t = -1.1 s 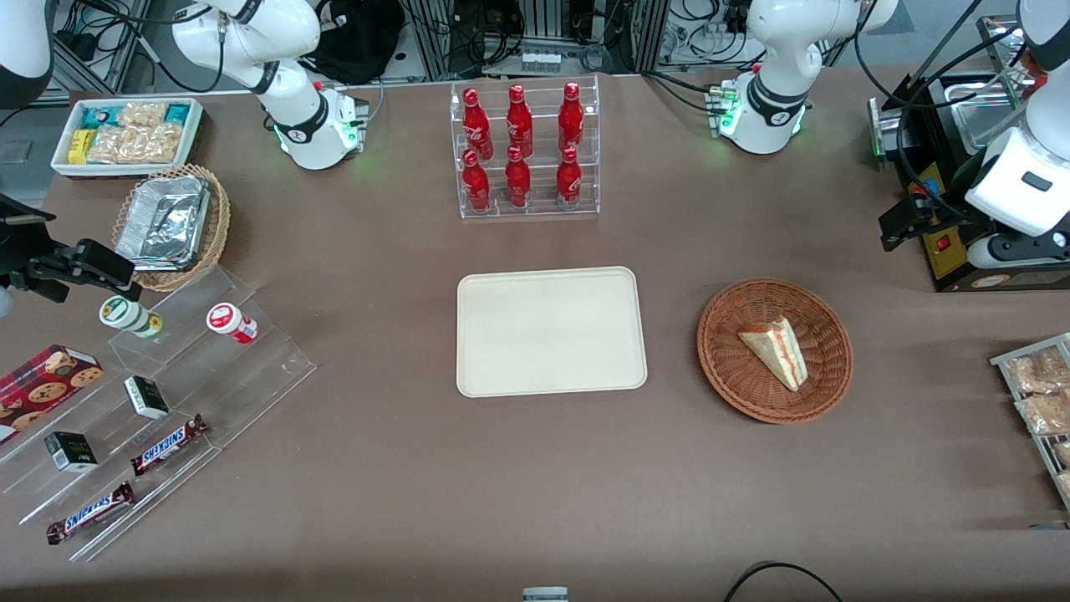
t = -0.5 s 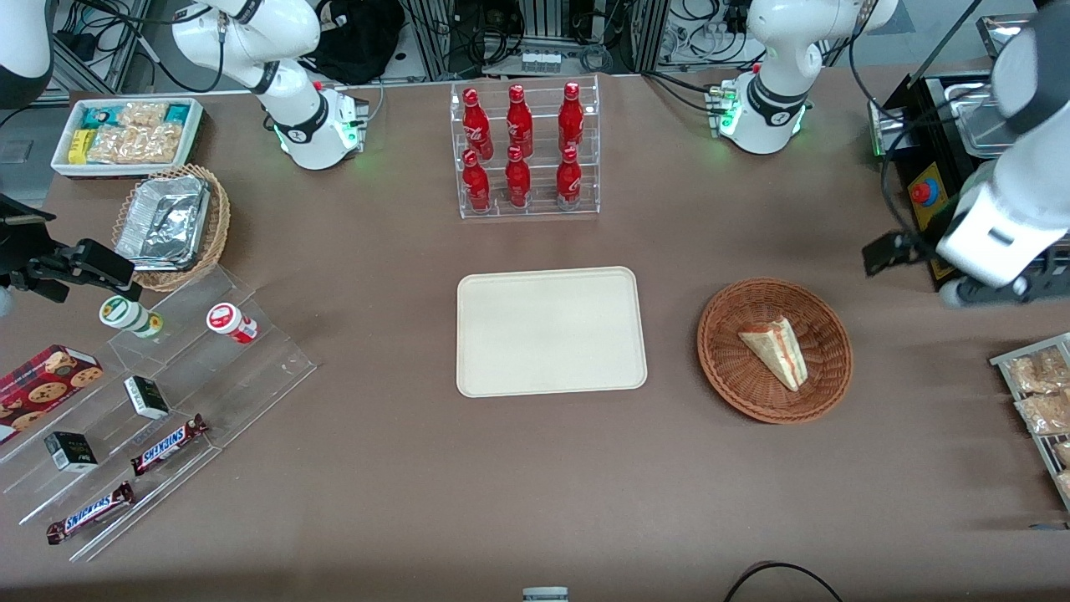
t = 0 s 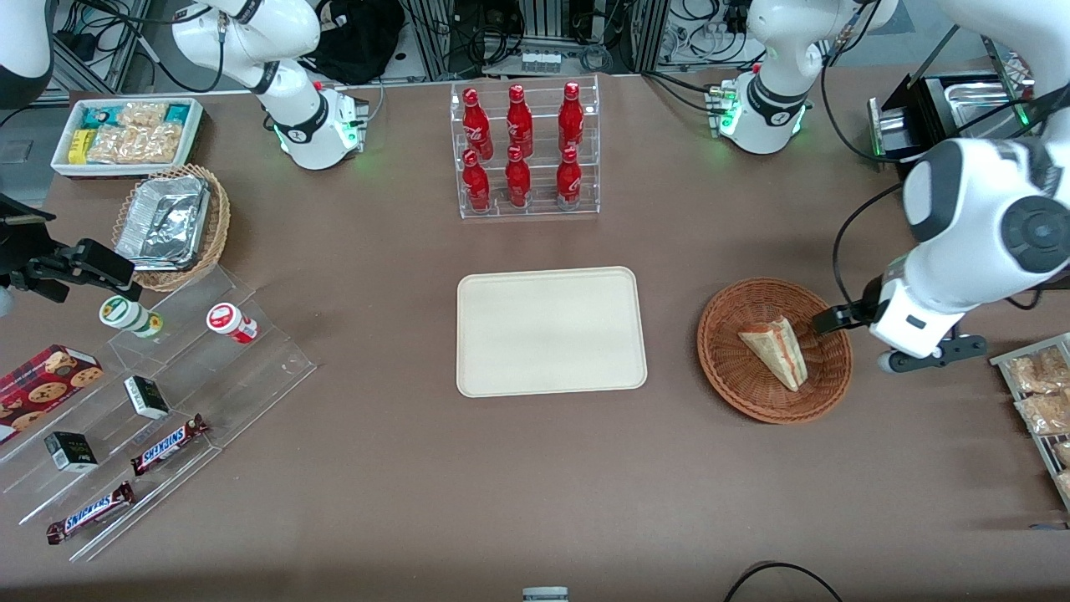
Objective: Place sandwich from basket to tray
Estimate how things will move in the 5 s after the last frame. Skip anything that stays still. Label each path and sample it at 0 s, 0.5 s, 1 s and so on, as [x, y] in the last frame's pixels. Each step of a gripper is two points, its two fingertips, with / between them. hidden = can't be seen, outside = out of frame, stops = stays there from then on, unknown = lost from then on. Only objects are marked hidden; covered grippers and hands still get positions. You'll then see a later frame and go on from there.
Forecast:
triangular sandwich: [776, 351] [776, 351] [776, 351] [779, 354] [782, 357] [782, 342] [684, 333] [631, 330] [594, 329] [557, 328] [552, 328]
gripper: [821, 329]/[874, 316] [782, 343]/[818, 316] [770, 335]/[805, 309] [762, 340]/[791, 318] [775, 339]/[782, 334] [790, 322]/[796, 318] [674, 299]/[682, 297] [593, 299]/[600, 298] [551, 307]/[558, 306] stops

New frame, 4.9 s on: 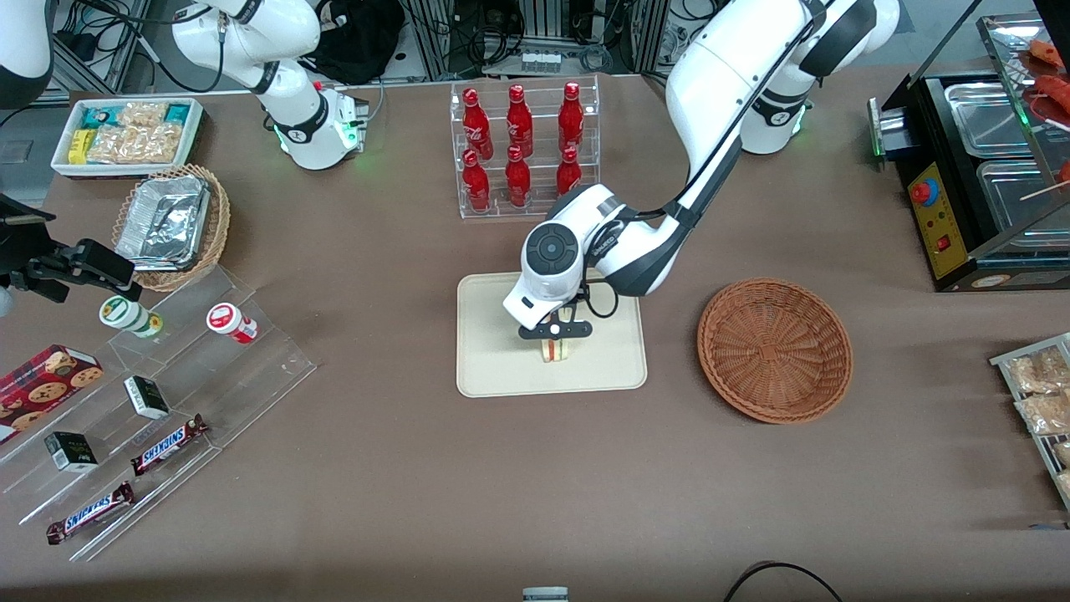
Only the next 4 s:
gripper: [551, 304]/[558, 303] [532, 307]/[569, 304] [588, 310]/[640, 295] [749, 258]/[810, 235] [870, 220]/[940, 210] [917, 209]/[990, 205] [900, 214]/[975, 214] [891, 231]/[965, 228] [908, 233]/[980, 227]

